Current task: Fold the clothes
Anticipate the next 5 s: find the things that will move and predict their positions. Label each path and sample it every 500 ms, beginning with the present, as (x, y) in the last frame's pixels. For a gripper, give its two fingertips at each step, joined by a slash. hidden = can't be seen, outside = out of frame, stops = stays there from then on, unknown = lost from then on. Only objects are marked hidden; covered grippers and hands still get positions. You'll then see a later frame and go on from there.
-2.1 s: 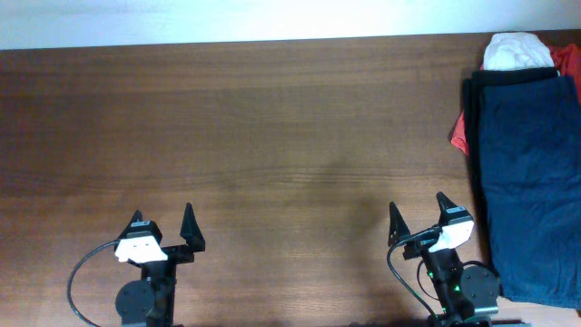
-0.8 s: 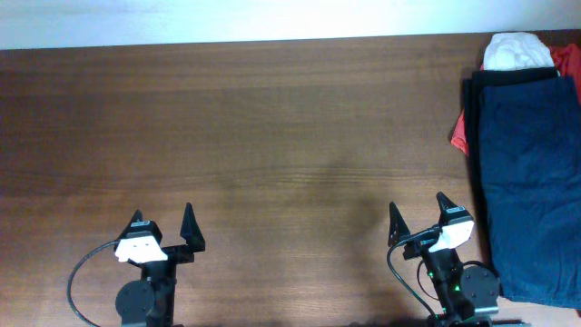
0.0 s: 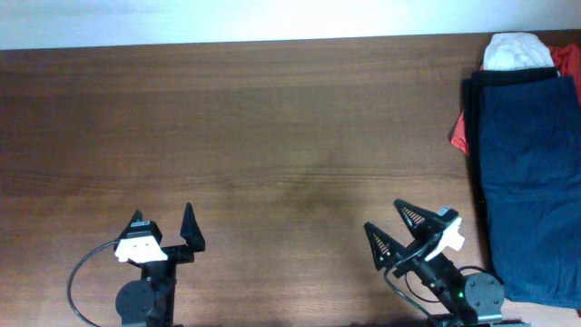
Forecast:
navy blue shorts: (534, 189) (534, 189) (534, 189) (534, 189) (534, 189) (534, 189) (534, 189) (527, 186) (516, 182) (454, 177) (339, 171)
black shorts: (527, 177) (527, 177) (527, 177) (527, 177) (527, 177) (527, 177) (527, 177) (523, 175) (516, 170) (456, 161) (341, 149)
robot's right gripper: (369, 222)/(398, 200) (438, 119)/(491, 127) (479, 125)/(523, 125) (472, 117)/(507, 118) (490, 122)/(492, 123) (483, 117)/(503, 120) (471, 118)/(493, 121) (489, 124)/(490, 125) (531, 89)/(531, 89) (374, 76)/(375, 76) (243, 139)/(243, 139)

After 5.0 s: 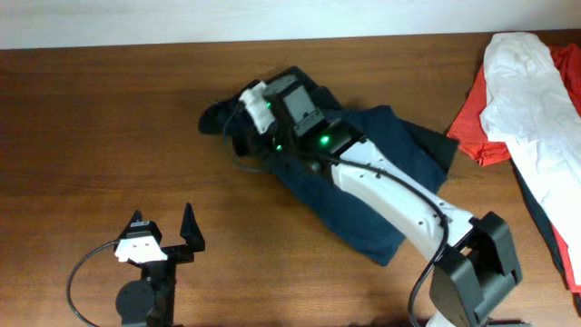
navy blue shorts: (340, 170) (316, 184) (307, 190) (307, 190) (307, 190) (306, 190) (306, 189) (305, 189) (269, 178) (184, 215) (184, 217)
black shorts: (343, 148) (314, 160) (302, 165) (302, 165) (302, 165) (302, 165) (302, 165) (302, 165) (280, 163) stops
robot's left gripper: (136, 212)/(183, 204) (136, 212)/(183, 204) (136, 212)/(183, 204) (139, 210)/(186, 204) (149, 174)/(198, 174) (166, 213)/(198, 191) (190, 195)/(203, 186) (192, 179)/(192, 179) (160, 138)/(160, 138) (61, 189)/(61, 189) (60, 197)/(60, 197)
robot's right gripper: (248, 134)/(248, 133) (217, 176)/(249, 145) (391, 126)/(435, 135) (417, 141)/(459, 163) (388, 164)/(435, 180) (390, 170)/(437, 185) (390, 170)/(437, 185) (390, 170)/(437, 185) (390, 170)/(437, 185) (364, 160)/(404, 172) (353, 179)/(375, 184)

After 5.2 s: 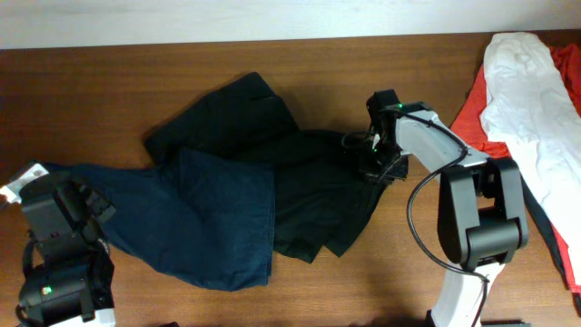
navy blue shorts: (184, 217) (192, 217) (200, 218) (206, 222) (209, 227) (209, 227) (209, 227) (209, 227) (209, 227) (210, 227) (250, 201)
black shorts: (277, 163) (285, 163) (308, 156) (395, 148) (486, 148) (486, 148) (499, 146) (510, 145) stops
robot's left gripper: (60, 197)/(60, 197) (63, 196)/(64, 196) (64, 197)/(65, 196) (76, 197)/(77, 196) (88, 193)/(90, 192) (90, 193)/(92, 191) (90, 193)/(92, 191) (90, 193)/(93, 191) (96, 190)/(100, 186) (98, 190)/(102, 187) (104, 193)/(108, 190)
robot's right gripper: (371, 182)/(375, 183) (421, 176)/(438, 185) (371, 187)/(377, 190) outside (501, 101)/(538, 130) (361, 149)/(400, 143) (390, 154)/(390, 154) (560, 123)/outside (326, 150)/(365, 149) (265, 207)/(300, 197) (337, 147)/(337, 147)

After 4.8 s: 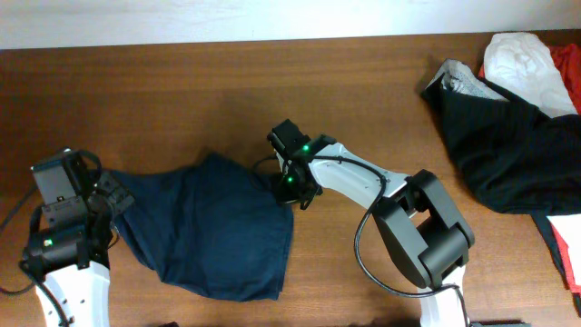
navy blue shorts: (211, 226) (275, 186) (298, 174) (283, 174) (237, 174) (230, 160) (249, 164) (256, 164) (256, 163) (225, 146) (135, 110)
robot's left gripper: (98, 190)/(102, 187) (126, 197)/(141, 185) (158, 201)/(184, 186) (197, 194)/(198, 194) (144, 162)/(144, 162) (175, 111)/(176, 111) (236, 126)/(237, 126) (269, 145)/(276, 146) (188, 139)/(219, 137) (220, 150)/(223, 149) (49, 149)/(49, 145)
robot's right gripper: (285, 200)/(286, 200) (364, 114)/(403, 118) (387, 129)/(429, 132) stops

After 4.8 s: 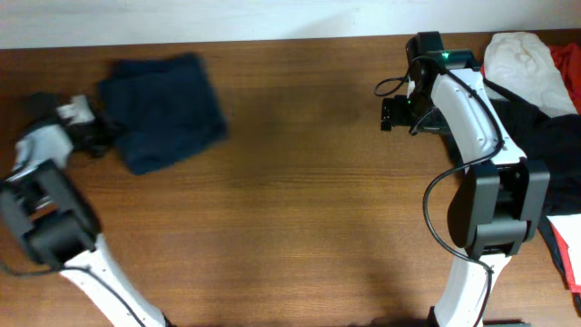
navy blue shorts: (163, 112) (78, 105) (88, 96) (98, 86) (74, 96) (72, 89) stops
robot's left gripper: (126, 125)/(126, 124) (60, 142)/(60, 139) (73, 133)/(73, 133) (73, 128)/(73, 126) (79, 126)/(79, 125) (64, 130)/(63, 128) (75, 119)/(73, 108) (87, 146)/(88, 123) (69, 157)/(89, 132) (149, 226)/(203, 220) (168, 199)/(216, 205)

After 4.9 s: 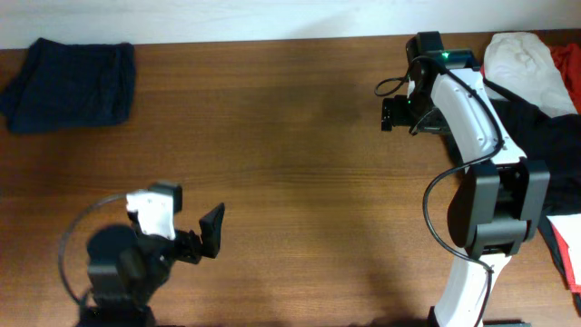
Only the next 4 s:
robot's left gripper: (169, 193)/(218, 201) (133, 203)/(186, 201) (138, 209)/(188, 205) stops
robot's right gripper: (390, 129)/(432, 131) (390, 129)/(432, 131) (390, 129)/(432, 131) (390, 129)/(432, 131) (358, 104)/(412, 95) (400, 153)/(450, 152) (414, 192)/(462, 191) (411, 194)/(457, 192) (411, 197)/(456, 197)

